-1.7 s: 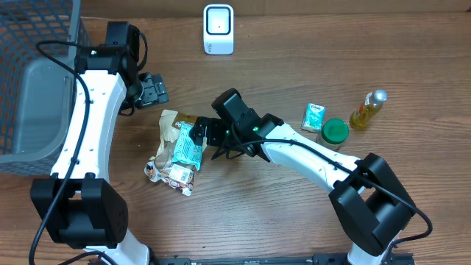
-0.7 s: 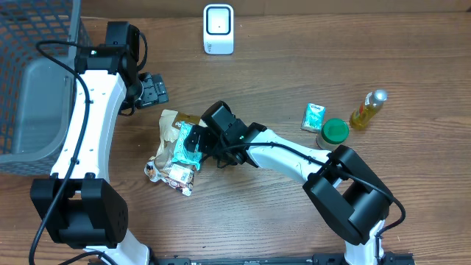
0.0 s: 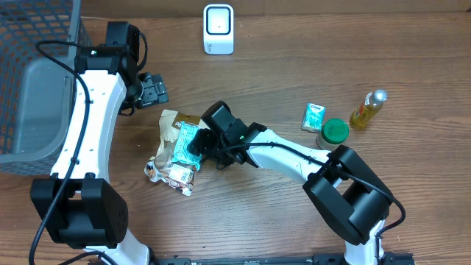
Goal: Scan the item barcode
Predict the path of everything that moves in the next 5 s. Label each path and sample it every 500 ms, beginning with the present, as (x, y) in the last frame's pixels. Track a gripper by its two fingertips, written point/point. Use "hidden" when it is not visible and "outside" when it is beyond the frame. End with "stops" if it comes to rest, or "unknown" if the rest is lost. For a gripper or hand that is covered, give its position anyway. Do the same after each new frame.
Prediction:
teal snack packet: (188, 146) (188, 146) (189, 147) (191, 148) (192, 149) (203, 150) (216, 152) (216, 152) (217, 152) (222, 152) (236, 150)
robot's right gripper: (192, 149)/(209, 155) (195, 150)/(204, 153) (196, 147)/(204, 149) (199, 149)/(203, 150) (202, 151)/(202, 151) (226, 145)/(226, 145) (224, 141)/(234, 142) (214, 143)/(222, 143) (213, 147)/(219, 147) (225, 151)/(227, 150) (251, 147)/(253, 147)

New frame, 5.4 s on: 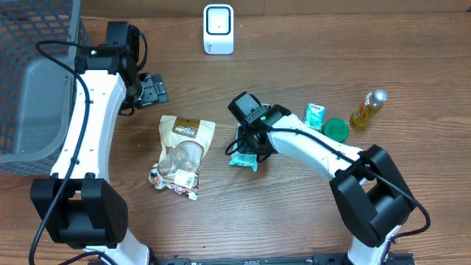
robot's right gripper: (252, 146)/(254, 146) (236, 139)/(241, 139) (238, 158)/(239, 158) (229, 162)/(231, 163) (246, 148)/(251, 149) (248, 147)/(254, 148) (243, 150)/(253, 152) (238, 130)/(252, 132) (242, 141)/(258, 142) (240, 140)/(258, 141) (238, 141)/(264, 142)

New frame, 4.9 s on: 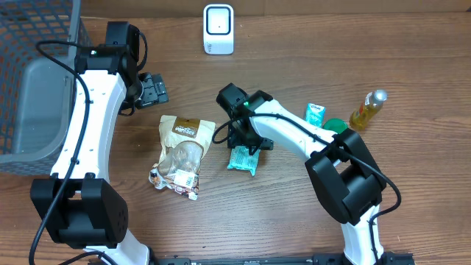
robot's right gripper: (239, 143)/(263, 145) (235, 152)/(259, 154) (232, 168)/(250, 168) (235, 161)/(255, 162) (236, 162)/(255, 163) (234, 164)/(255, 166) (224, 162)/(251, 164) (244, 142)/(274, 145) (249, 130)/(283, 136) (257, 120)/(290, 128) (305, 96)/(333, 115)

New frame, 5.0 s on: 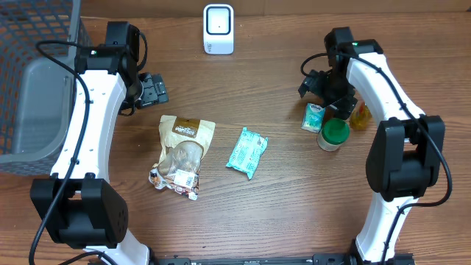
robot's left gripper: (121, 111)/(158, 100) (121, 111)/(158, 100) (122, 108)/(158, 97) (158, 105)/(191, 90) (214, 111)/(249, 107) (230, 115)/(262, 115) (227, 126)/(263, 127) (233, 129)/(250, 130) (224, 134)/(256, 137) (224, 151)/(249, 150) (222, 153)/(246, 151)

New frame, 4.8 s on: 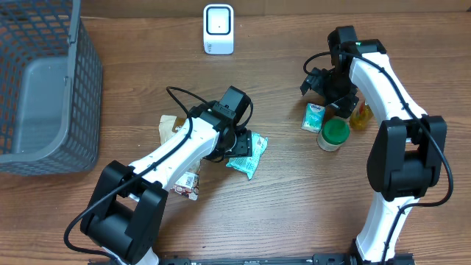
teal snack packet: (247, 153) (247, 153) (247, 153) (247, 153) (247, 154) (243, 155) (236, 158) (232, 160) (232, 160) (234, 160) (237, 161)
robot's left gripper: (223, 152)/(247, 150) (221, 153)/(245, 151) (224, 156)/(249, 154) (223, 157)/(248, 155) (221, 162)/(246, 160) (219, 162)/(239, 160) (215, 164)/(231, 162) (200, 154)/(229, 153) (203, 141)/(233, 141) (209, 157)/(230, 157) (217, 170)/(237, 170)

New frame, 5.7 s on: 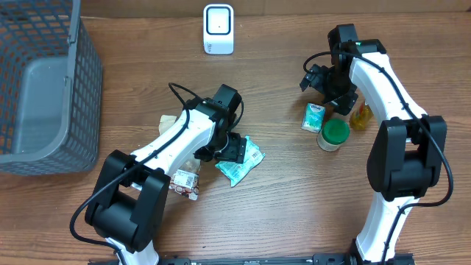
teal snack packet: (240, 161) (240, 161) (243, 161) (245, 162) (245, 162) (247, 162) (247, 162) (235, 162) (226, 160) (217, 157) (210, 155)
robot's left gripper: (213, 157)/(240, 159) (215, 160)/(238, 162) (222, 163)/(242, 164) (225, 163)/(244, 164) (223, 166)/(244, 166) (228, 167)/(246, 167) (235, 169)/(241, 169) (226, 167)/(226, 167) (195, 160)/(199, 160) (187, 159)/(203, 160) (202, 152)/(215, 152)

